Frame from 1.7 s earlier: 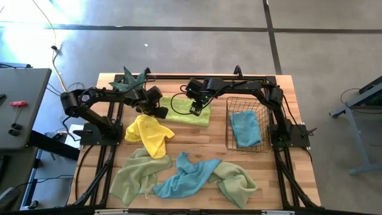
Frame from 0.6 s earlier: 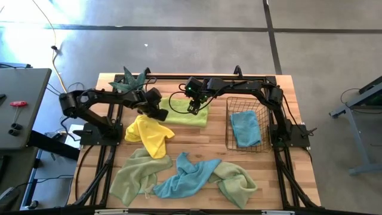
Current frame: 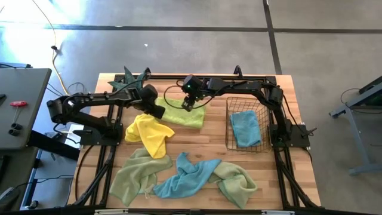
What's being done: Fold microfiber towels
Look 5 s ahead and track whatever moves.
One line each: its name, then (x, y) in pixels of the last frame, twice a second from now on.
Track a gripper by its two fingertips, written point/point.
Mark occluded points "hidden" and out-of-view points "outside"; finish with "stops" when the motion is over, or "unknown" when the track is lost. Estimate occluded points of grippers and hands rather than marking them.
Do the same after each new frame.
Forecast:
lime green towel: (179, 112) (178, 112) (178, 112) (181, 113) (190, 114) (199, 115) (203, 114) stops
robot's left gripper: (158, 113)/(158, 113) (159, 111)/(159, 111) (158, 110)/(158, 110) (163, 110)/(163, 110) (181, 114)/(181, 114) (197, 117)/(197, 117) (203, 114)/(203, 114) (206, 108)/(206, 108) (207, 106)/(208, 108) (207, 105)/(210, 109) (197, 111)/(199, 116)
robot's right gripper: (185, 101)/(188, 97) (186, 108)/(189, 105) (193, 115)/(196, 112) (203, 109)/(206, 106) (207, 103)/(210, 100) (208, 102)/(211, 99) (210, 102)/(213, 98) stops

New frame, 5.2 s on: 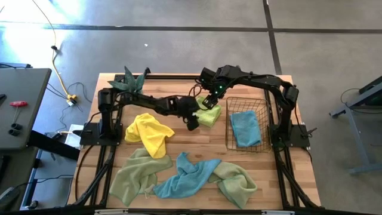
lime green towel: (206, 112) (197, 111) (192, 110) (191, 110) (190, 110) stops
robot's left gripper: (196, 112)/(198, 118) (180, 113)/(182, 118) (177, 106)/(179, 112) (170, 104)/(173, 109) (166, 102)/(169, 107) (161, 97)/(164, 102) (160, 97)/(163, 102) (158, 97)/(161, 103) (165, 96)/(168, 101) (167, 108)/(170, 113) (181, 110)/(185, 114)
robot's right gripper: (211, 102)/(215, 98) (211, 103)/(215, 99) (210, 104)/(213, 100) (191, 101)/(196, 100) (186, 104)/(191, 104) (188, 110)/(193, 109) (190, 113)/(191, 108) (195, 112)/(197, 107) (195, 102)/(199, 99) (194, 96)/(199, 94) (197, 98)/(202, 95)

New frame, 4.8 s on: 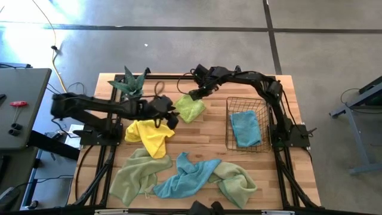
lime green towel: (189, 107) (189, 107) (189, 107) (191, 107) (195, 106) (208, 108) (226, 113) (238, 118) (246, 130) (243, 134) (241, 134)
robot's left gripper: (176, 109)/(179, 113) (183, 110)/(188, 114) (180, 112)/(185, 114) (180, 111)/(185, 114) (181, 106)/(185, 110) (170, 94)/(174, 98) (171, 94)/(174, 98) (171, 95)/(175, 98) stops
robot's right gripper: (195, 99)/(201, 97) (196, 102)/(201, 100) (193, 105)/(197, 103) (195, 105)/(197, 104) (199, 103)/(199, 103) (213, 100)/(213, 100) (240, 109)/(240, 109) (243, 113)/(243, 113) (251, 129)/(251, 129) (247, 134)/(247, 134) (243, 131)/(243, 131)

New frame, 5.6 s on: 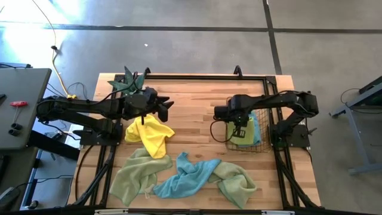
yellow towel: (149, 134) (149, 134) (149, 134) (149, 134) (149, 134) (149, 134) (150, 134) (171, 133) (176, 133) (179, 132) (184, 126)
robot's left gripper: (170, 98)/(174, 102) (170, 99)/(174, 103) (170, 99)/(174, 102) (170, 99)/(174, 102) (176, 118)/(179, 122) (166, 138)/(170, 143) (148, 129)/(153, 132) (174, 131)/(178, 136) (189, 116)/(193, 120) (180, 127)/(183, 132) (188, 121)/(191, 125)
robot's right gripper: (243, 123)/(243, 123) (247, 123)/(247, 122) (245, 120)/(245, 120) (247, 120)/(248, 113) (227, 111)/(231, 104) (207, 111)/(210, 104) (196, 113)/(198, 105) stops

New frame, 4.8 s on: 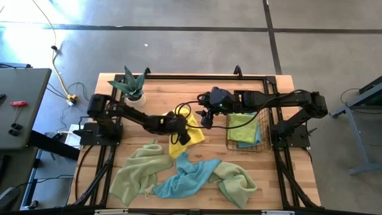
yellow towel: (182, 131) (187, 120) stops
robot's left gripper: (185, 125)/(188, 130) (189, 110)/(193, 114) (190, 124)/(193, 129) (172, 133)/(175, 138) (168, 137)/(172, 142) (168, 136)/(172, 141) (168, 137)/(172, 141) (168, 136)/(172, 141) (168, 136)/(172, 141) (168, 136)/(172, 141) (167, 139)/(171, 144)
robot's right gripper: (196, 112)/(199, 105) (195, 111)/(198, 104) (194, 106)/(198, 101) (195, 103)/(200, 98) (197, 112)/(201, 106) (201, 128)/(201, 121) (205, 127)/(204, 121) (207, 129)/(206, 123) (206, 128)/(205, 122) (205, 126)/(205, 125) (207, 131)/(207, 131)

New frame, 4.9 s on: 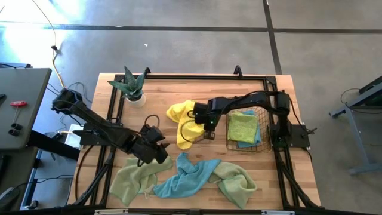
yellow towel: (187, 122) (187, 124) (187, 125) (186, 124) (185, 125) (185, 127) (186, 127) (187, 121) (188, 114) (187, 102) (186, 85)
robot's left gripper: (166, 138)/(169, 144) (176, 138)/(180, 143) (188, 132)/(192, 138) (190, 126)/(193, 132) (177, 132)/(181, 138) (171, 140)/(174, 146) (175, 148)/(176, 149) (175, 132)/(175, 132) (175, 114)/(175, 114) (174, 91)/(174, 91) (163, 68)/(163, 68)
robot's right gripper: (207, 130)/(207, 130) (205, 136)/(205, 136) (199, 131)/(199, 131) (198, 131)/(198, 131) (200, 133)/(200, 133) (197, 131)/(197, 131) (200, 124)/(200, 124) (203, 116)/(203, 116) (208, 93)/(208, 93) (208, 83)/(208, 83) (206, 61)/(206, 61)

